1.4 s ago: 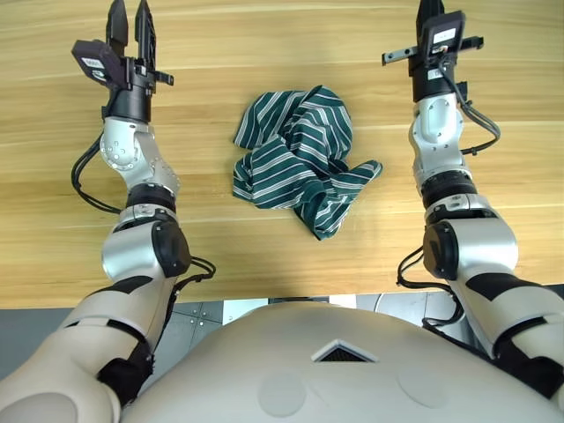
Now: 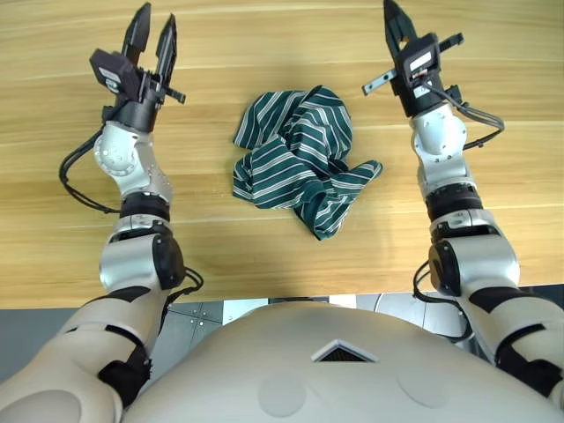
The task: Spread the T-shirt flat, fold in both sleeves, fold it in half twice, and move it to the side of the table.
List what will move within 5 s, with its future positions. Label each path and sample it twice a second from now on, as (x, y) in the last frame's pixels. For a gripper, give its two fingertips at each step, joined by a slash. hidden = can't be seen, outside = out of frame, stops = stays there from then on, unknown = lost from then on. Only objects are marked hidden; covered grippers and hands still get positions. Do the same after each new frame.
green striped T-shirt: (301, 159) (301, 160) (301, 161) (300, 162) (268, 157) (267, 158) (261, 159) stops
left gripper: (148, 3)/(173, 14) (190, 72)/(205, 85) (233, 141)/(237, 156) (224, 166)/(223, 182) (170, 140)/(168, 152) (164, 137)/(164, 153) (155, 110)/(162, 141) (212, 201)/(206, 241) (197, 186)/(192, 233) (182, 169)/(179, 217) (177, 174)/(174, 210)
right gripper: (389, 0)/(385, 0) (368, 68)/(365, 71) (346, 136)/(345, 142) (371, 153)/(371, 159) (409, 117)/(409, 122) (379, 118)/(380, 121) (352, 146)/(353, 153) (331, 212)/(333, 231) (326, 208)/(330, 226) (322, 202)/(328, 220) (321, 199)/(326, 218)

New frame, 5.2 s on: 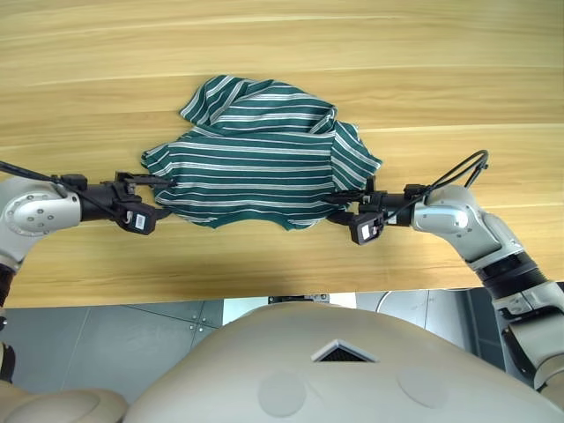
green striped T-shirt: (261, 159) (263, 156) (264, 153) (304, 31) (339, 263) (312, 145) hidden (291, 127) (288, 153) stops
left gripper: (176, 183)/(174, 211) (183, 193)/(181, 209) (189, 203)/(189, 207) outside (165, 258)/(163, 263) (194, 62)/(193, 70) outside (207, 193)/(205, 198) (208, 231)/(206, 238) (206, 221)/(203, 242) (184, 198)/(188, 239)
right gripper: (321, 198)/(326, 218) (324, 200)/(328, 212) (328, 202)/(330, 206) outside (532, 259)/(534, 265) (428, 47)/(429, 55) outside (386, 179)/(388, 188) (378, 228)/(378, 249) (387, 212)/(386, 258) (393, 202)/(391, 256)

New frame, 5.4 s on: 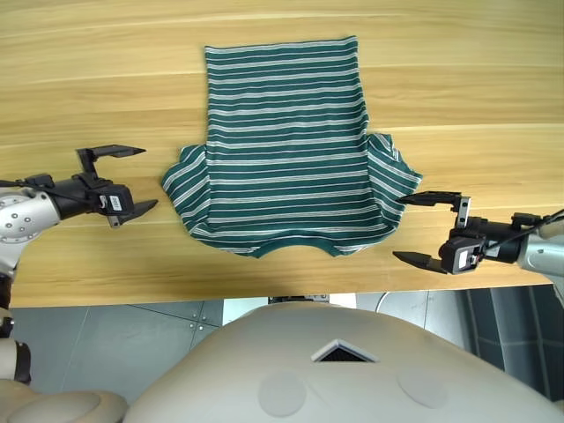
left gripper: (146, 150)/(159, 200) (155, 141)/(166, 190) (159, 140)/(168, 190) (162, 142)/(169, 190) (168, 160)/(171, 191) (174, 179)/(173, 190) (182, 188)/(181, 194) (187, 178)/(186, 184) (202, 173)/(200, 180) (225, 167)/(224, 176) (243, 173)/(242, 181)
right gripper: (395, 200)/(392, 253) (391, 202)/(388, 254) (390, 202)/(387, 254) (388, 202)/(385, 254) (387, 202)/(384, 254) (387, 201)/(383, 254) (386, 200)/(382, 253) (384, 201)/(381, 253) (381, 200)/(378, 252) (380, 200)/(377, 252) (378, 200)/(373, 252)

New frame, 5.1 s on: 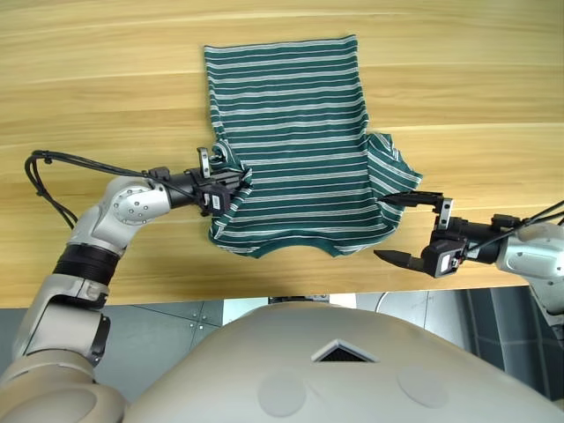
left gripper: (246, 174)/(245, 182) (241, 166)/(248, 188) (222, 156)/(239, 200) (219, 159)/(239, 211) (228, 169)/(244, 222) (236, 180)/(250, 233) (235, 186)/(248, 238) (232, 182)/(247, 234) (232, 180)/(247, 232) stops
right gripper: (377, 200)/(373, 252) (375, 201)/(371, 252) (374, 201)/(370, 252) (375, 199)/(370, 250) (377, 195)/(371, 247) (380, 191)/(371, 244) (458, 142)/(441, 192) (423, 146)/(412, 195) (416, 164)/(411, 188) (409, 176)/(409, 181) (394, 167)/(395, 172)

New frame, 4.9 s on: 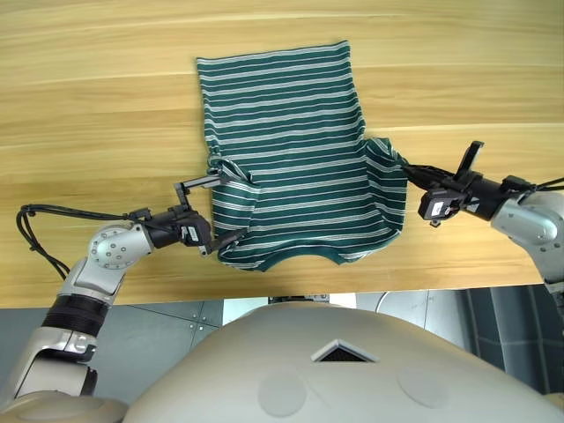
green striped T-shirt: (293, 159) (289, 156) (288, 155) (286, 153) (286, 153) (286, 153) stops
left gripper: (232, 177)/(248, 230) (232, 176)/(248, 228) (233, 175)/(250, 227) (235, 174)/(251, 226) (236, 173)/(252, 225) (237, 173)/(253, 224) (232, 166)/(248, 220) (221, 156)/(239, 212) (210, 146)/(231, 205) (201, 172)/(215, 227) (197, 200)/(203, 251)
right gripper: (402, 166)/(403, 171) (362, 171)/(363, 177) (346, 174)/(346, 182) (332, 168)/(330, 182) (336, 135)/(324, 177) (360, 156)/(346, 207) (365, 169)/(352, 223) (359, 175)/(347, 228) (352, 181)/(341, 233) (376, 192)/(369, 242) (393, 205)/(391, 253)

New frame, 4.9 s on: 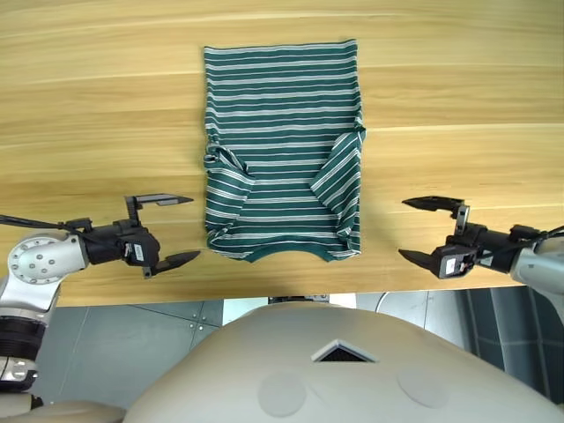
green striped T-shirt: (283, 150) (283, 150) (283, 150) (283, 150) (285, 155) (295, 176) (300, 165) (303, 145) (305, 127) (301, 117) (298, 113)
left gripper: (194, 200)/(201, 251) (208, 200)/(211, 250) (214, 219)/(214, 249) (220, 235)/(219, 245) (225, 240)/(223, 246) (219, 253)/(216, 259) (219, 198)/(217, 205) (221, 126)/(221, 135) (238, 69)/(238, 78) (215, 53)/(229, 62) (196, 48)/(219, 59)
right gripper: (402, 202)/(397, 250) (359, 217)/(363, 263) (349, 226)/(352, 254) (349, 235)/(351, 244) (355, 240)/(356, 245) (384, 253)/(385, 259) (385, 195)/(386, 202) (378, 119)/(379, 125) (377, 72)/(377, 79) (396, 51)/(382, 60) (411, 42)/(385, 53)

